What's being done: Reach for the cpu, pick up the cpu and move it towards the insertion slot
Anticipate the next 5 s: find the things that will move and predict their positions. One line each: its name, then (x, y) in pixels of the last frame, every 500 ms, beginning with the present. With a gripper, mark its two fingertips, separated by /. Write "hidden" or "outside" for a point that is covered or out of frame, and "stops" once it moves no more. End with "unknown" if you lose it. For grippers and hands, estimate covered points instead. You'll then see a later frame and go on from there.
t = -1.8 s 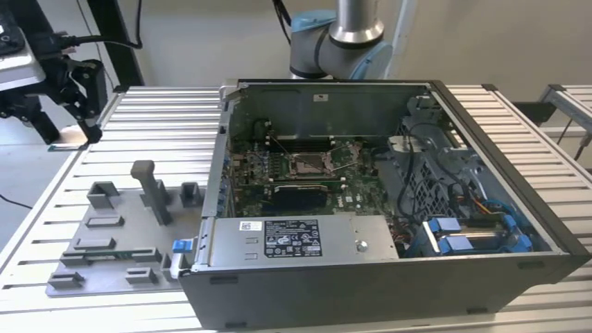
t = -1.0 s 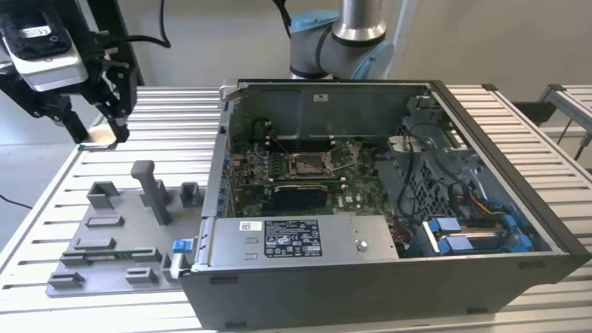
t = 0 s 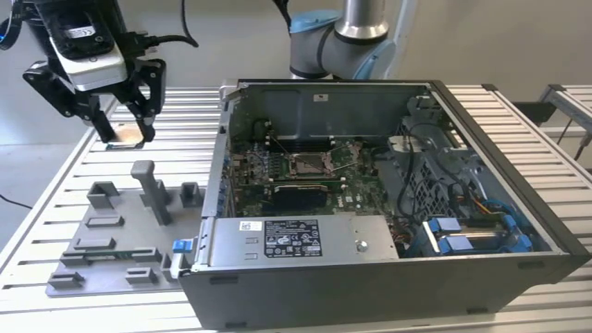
square CPU chip: (127, 136) (141, 135) (154, 135) (167, 134) (180, 134) (189, 133) (204, 133) (222, 133) (240, 132) (257, 131) (271, 130)
black two-finger gripper: (108, 139)/(149, 138) (123, 139)/(163, 138) (136, 139)/(176, 137) (148, 138)/(188, 137) (163, 138)/(202, 137) (170, 138)/(210, 136) (185, 137)/(225, 136) (202, 137)/(242, 136) (219, 136)/(259, 135) (236, 136)/(276, 135) (251, 135)/(290, 135)

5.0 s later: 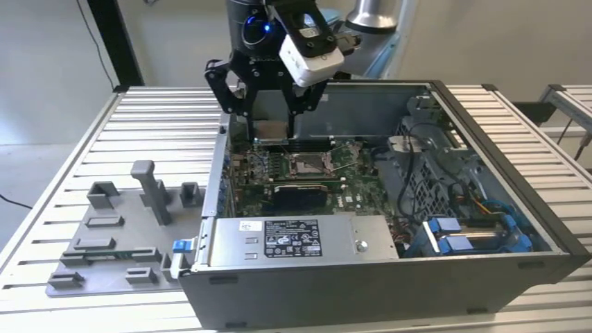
square CPU chip: (271, 130) (291, 131) (308, 130) (325, 130) (327, 127) (329, 125) (331, 123) (329, 119) (326, 115) (324, 110) (321, 105)
black two-finger gripper: (251, 135)/(290, 135) (272, 135)/(311, 134) (289, 135)/(327, 134) (306, 134)/(344, 133) (308, 132)/(346, 131) (310, 130)/(347, 129) (312, 128)/(348, 127) (311, 124)/(346, 123) (309, 119)/(343, 119) (306, 115)/(340, 114) (304, 110)/(337, 110)

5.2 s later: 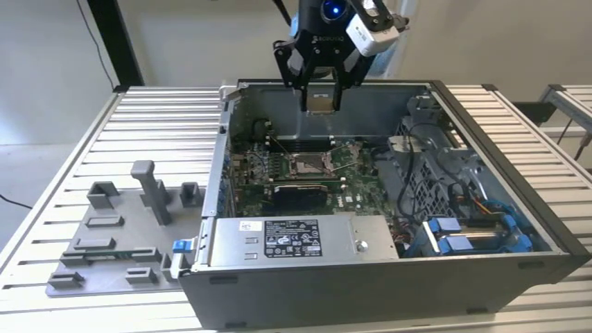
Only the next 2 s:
square CPU chip: (320, 104) (318, 99) (316, 94) (314, 90) (314, 88)
black two-finger gripper: (303, 108)/(336, 108) (301, 104)/(334, 103) (300, 99)/(331, 98) (299, 95)/(329, 94) (298, 92)/(329, 92)

